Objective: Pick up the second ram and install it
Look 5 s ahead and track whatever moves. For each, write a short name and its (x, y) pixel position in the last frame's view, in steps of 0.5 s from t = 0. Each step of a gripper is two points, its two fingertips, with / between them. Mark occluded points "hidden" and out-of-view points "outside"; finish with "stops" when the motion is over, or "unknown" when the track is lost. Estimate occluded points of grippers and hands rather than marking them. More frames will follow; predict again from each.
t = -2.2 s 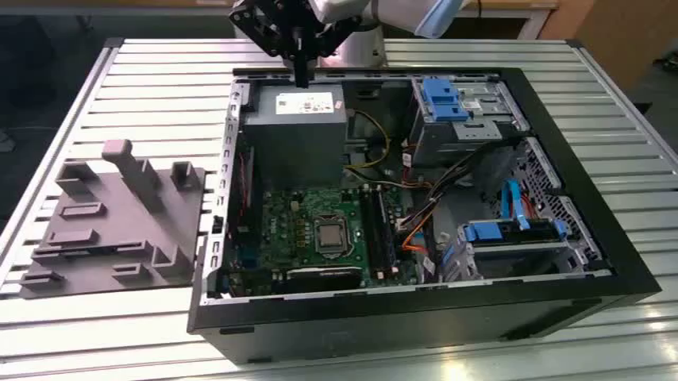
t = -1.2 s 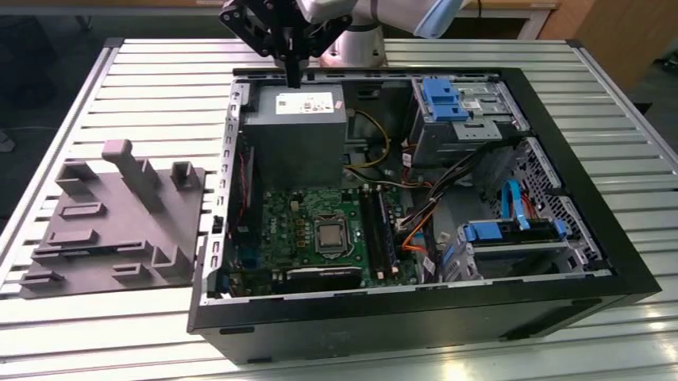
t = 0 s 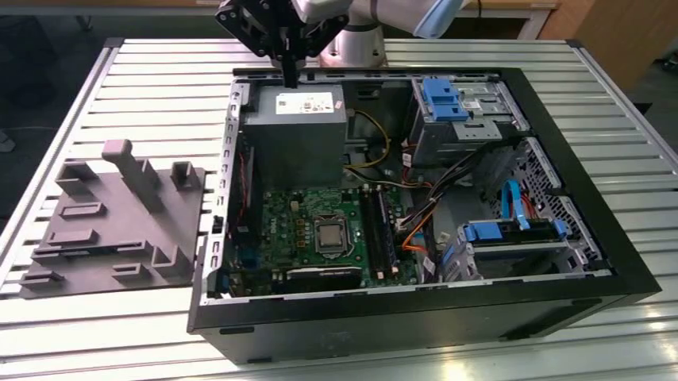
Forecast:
gripper: (292, 81)/(292, 81) (290, 81)/(290, 81) (289, 81)/(288, 81) (288, 81)/(287, 81) (286, 81)/(285, 81) (284, 81)/(284, 81) (282, 81)/(282, 81) (280, 81)/(280, 81) (278, 81)/(278, 81) stops

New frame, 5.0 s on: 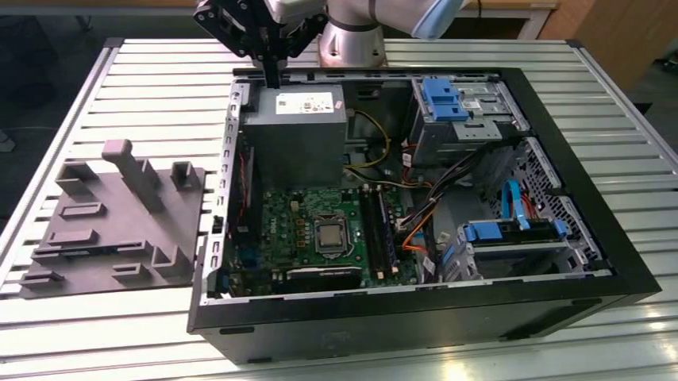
gripper: (275, 81)/(274, 81) (272, 81)/(272, 81) (270, 81)/(269, 81) (268, 81)/(267, 81) (265, 81)/(265, 81) (263, 82)/(263, 82) (261, 82)/(260, 82) (257, 82)/(256, 82) stops

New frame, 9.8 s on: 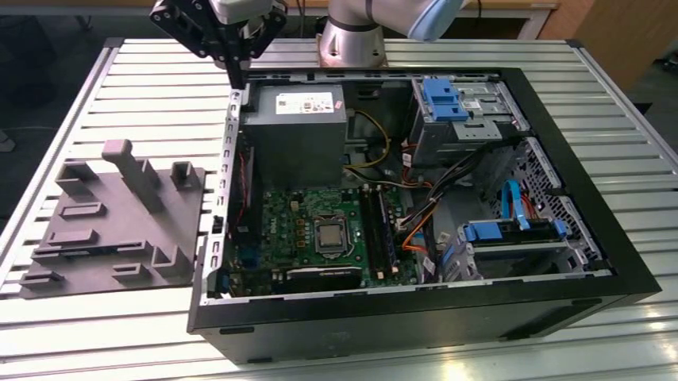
gripper: (240, 82)/(240, 82) (239, 82)/(239, 82) (238, 82)/(237, 82) (236, 82)/(236, 82) (233, 82)/(233, 82) (230, 82)/(229, 82) (226, 83)/(225, 83) (222, 83)/(222, 83) (218, 83)/(218, 83) (214, 84)/(214, 84) (210, 84)/(209, 84)

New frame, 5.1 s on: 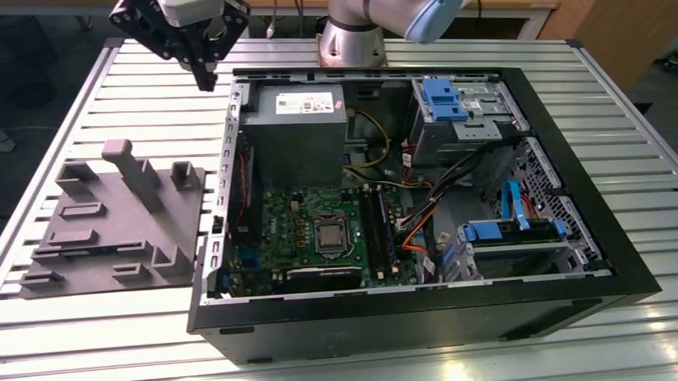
gripper: (209, 84)/(208, 84) (205, 84)/(205, 84) (203, 84)/(202, 84) (200, 84)/(199, 84) (197, 85)/(197, 85) (194, 85)/(193, 85) (191, 85)/(191, 85) (188, 85)/(188, 85) (185, 85)/(185, 85) (182, 85)/(182, 85) (179, 86)/(179, 86)

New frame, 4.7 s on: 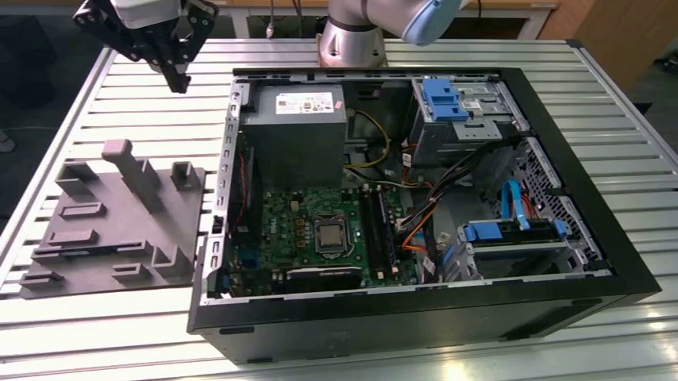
gripper: (181, 86)/(181, 86) (178, 86)/(177, 86) (174, 86)/(174, 86) (171, 86)/(170, 86) (167, 86)/(167, 86) (163, 86)/(162, 86) (159, 87)/(158, 87) (155, 87)/(154, 87) (151, 87)/(151, 87) (148, 87)/(147, 87) (144, 87)/(143, 87)

